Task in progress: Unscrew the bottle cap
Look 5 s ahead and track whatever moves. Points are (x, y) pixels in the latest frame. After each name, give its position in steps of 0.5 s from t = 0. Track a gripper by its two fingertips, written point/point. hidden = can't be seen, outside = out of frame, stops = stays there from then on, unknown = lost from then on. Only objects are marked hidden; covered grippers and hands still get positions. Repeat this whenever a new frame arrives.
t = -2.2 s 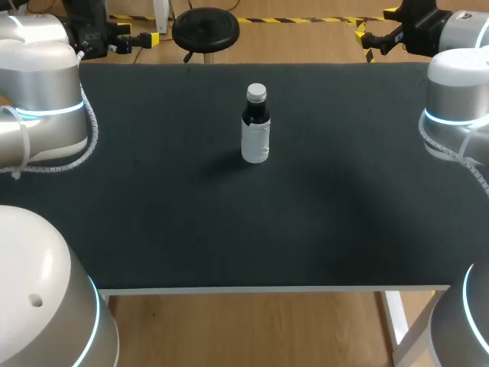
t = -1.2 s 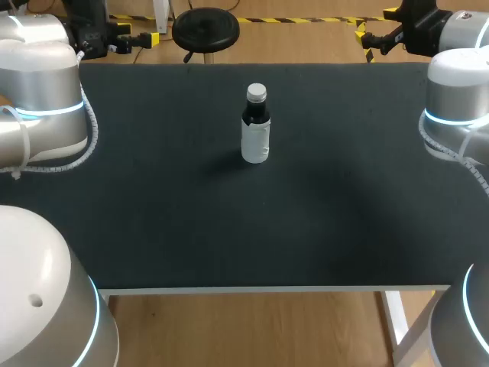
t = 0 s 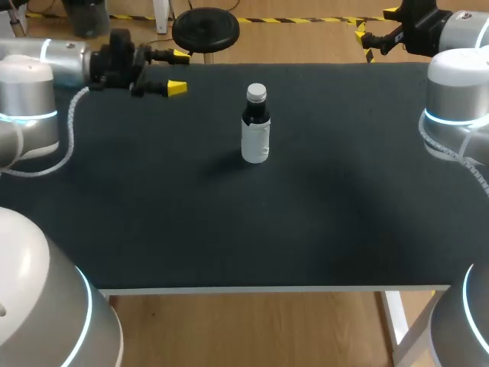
robot's left gripper: (191, 59)/(187, 83) (221, 76)/(210, 98) (246, 85)/(231, 105) (260, 89)/(242, 109) (269, 95)/(250, 115) (272, 95)/(252, 115) (266, 100)/(257, 108) (261, 96)/(252, 105) stops

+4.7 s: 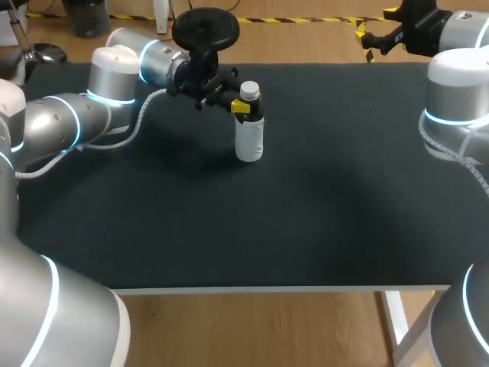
robot's right gripper: (355, 34)/(380, 15) (355, 34)/(380, 15) (349, 32)/(374, 12) (306, 42)/(328, 20) (269, 73)/(290, 51) (246, 93)/(268, 71) (236, 96)/(259, 77) (232, 100)/(255, 81) (230, 94)/(255, 75) (229, 93)/(254, 76) (234, 89)/(248, 80)

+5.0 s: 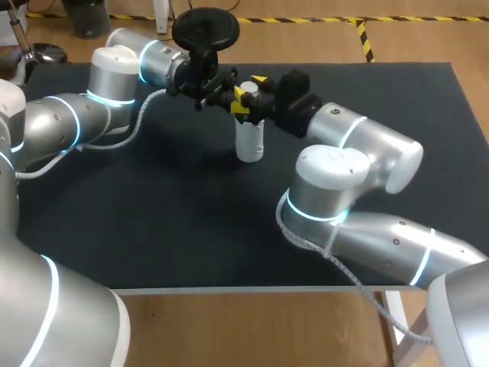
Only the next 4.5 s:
white bottle cap: (249, 89) (248, 89) (253, 89) (252, 89) (251, 89) (250, 88) (253, 77) (270, 63) (313, 84) (329, 109)
robot's right gripper: (234, 89)/(248, 80) (234, 89)/(244, 81) (241, 90)/(247, 81) (239, 92)/(240, 83) (245, 94)/(239, 86) (248, 93)/(239, 86) (251, 89)/(241, 82) (270, 69)/(260, 61) (310, 91)/(303, 83) (324, 115)/(318, 108)

